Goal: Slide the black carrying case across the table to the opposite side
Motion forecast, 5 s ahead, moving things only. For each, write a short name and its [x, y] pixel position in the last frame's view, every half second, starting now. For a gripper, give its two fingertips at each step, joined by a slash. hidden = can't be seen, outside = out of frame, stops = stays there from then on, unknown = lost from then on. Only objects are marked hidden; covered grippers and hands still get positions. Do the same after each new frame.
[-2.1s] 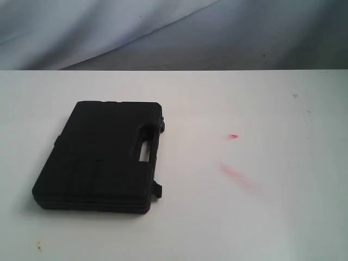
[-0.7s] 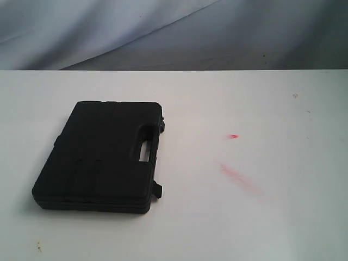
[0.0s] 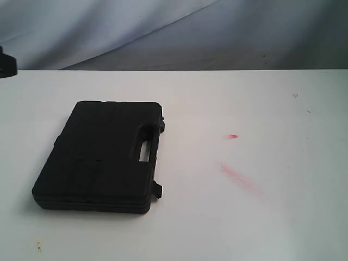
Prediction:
black carrying case: [102, 154] [102, 154] [102, 154] [102, 154] [102, 154] [102, 154] [102, 154] [104, 154] [120, 150] [155, 146] [163, 145]
robot's left gripper: [11, 67]/[11, 67] [111, 85]/[111, 85] [146, 123]/[146, 123] [145, 129]/[153, 129] [150, 127]/[167, 126] [151, 146]/[167, 146] [154, 153]/[169, 152] [158, 151]/[165, 151] [170, 147]/[177, 146] [212, 145]/[220, 143] [213, 145]/[220, 143]

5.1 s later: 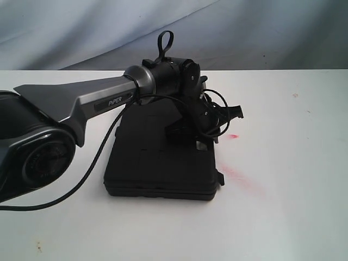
robot's left gripper: [213, 144]/[220, 142] [213, 144]/[224, 142] [213, 144]/[233, 138] [208, 143]/[226, 139] [200, 130]/[218, 127] [206, 117]/[207, 117] [208, 61]/[208, 61] [156, 106]/[156, 106] [52, 101]/[52, 101] outside outside

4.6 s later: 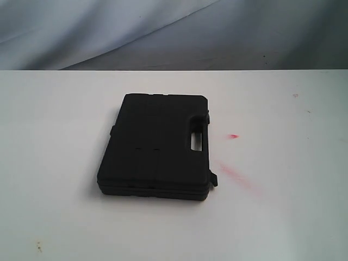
robot's right gripper: outside outside outside outside outside outside outside outside outside [287, 81]/[287, 81] [235, 102]/[235, 102]

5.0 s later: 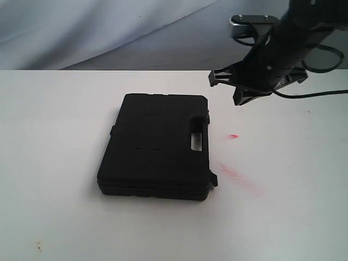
black carrying case: [158, 145] [158, 145] [158, 145] [158, 145] [158, 145] [161, 146] [191, 147] [224, 147] [253, 145] [261, 144] [262, 144]
robot's right gripper: [235, 102]/[235, 102] [206, 115]/[206, 115] [200, 118]/[214, 119] [197, 133]/[215, 134] [200, 141]/[208, 141] [201, 141]/[208, 141] [225, 142]/[232, 142] [266, 144]/[274, 145] [290, 143]/[298, 143] [295, 142]/[302, 142] [295, 142]/[302, 142]

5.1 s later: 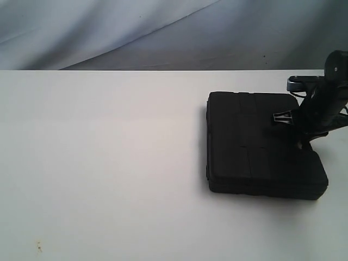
robot's right gripper: [295, 142]/[302, 142] [295, 137]/[302, 137] [289, 143]/[315, 141] [292, 134]/[319, 133] [303, 118]/[331, 117] [317, 101]/outside [330, 114]/outside outside outside outside outside

